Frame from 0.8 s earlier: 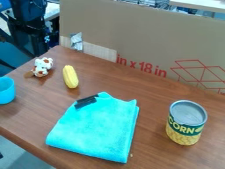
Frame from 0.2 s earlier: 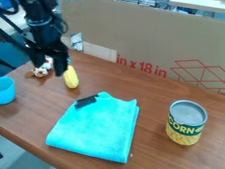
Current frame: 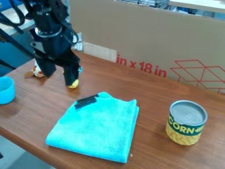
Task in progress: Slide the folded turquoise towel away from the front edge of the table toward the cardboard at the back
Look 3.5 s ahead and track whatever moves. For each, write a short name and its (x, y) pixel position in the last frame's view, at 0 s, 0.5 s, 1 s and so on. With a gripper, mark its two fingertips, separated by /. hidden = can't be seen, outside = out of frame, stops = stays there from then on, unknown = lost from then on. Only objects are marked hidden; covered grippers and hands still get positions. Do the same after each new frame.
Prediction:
folded turquoise towel: (97, 127) (97, 127) (97, 127) (98, 124) (99, 110) (100, 96) (109, 92) (113, 100)
yellow toy corn cob: (71, 77) hidden hidden (70, 76) (70, 74) (69, 72) (69, 69) (69, 68)
black robot gripper: (48, 77)/(69, 86) (72, 94)/(94, 104) (73, 112)/(94, 124) (74, 123)/(95, 136) (77, 110)/(95, 122) (79, 97)/(95, 107) (89, 94)/(105, 103) (90, 88)/(108, 97)

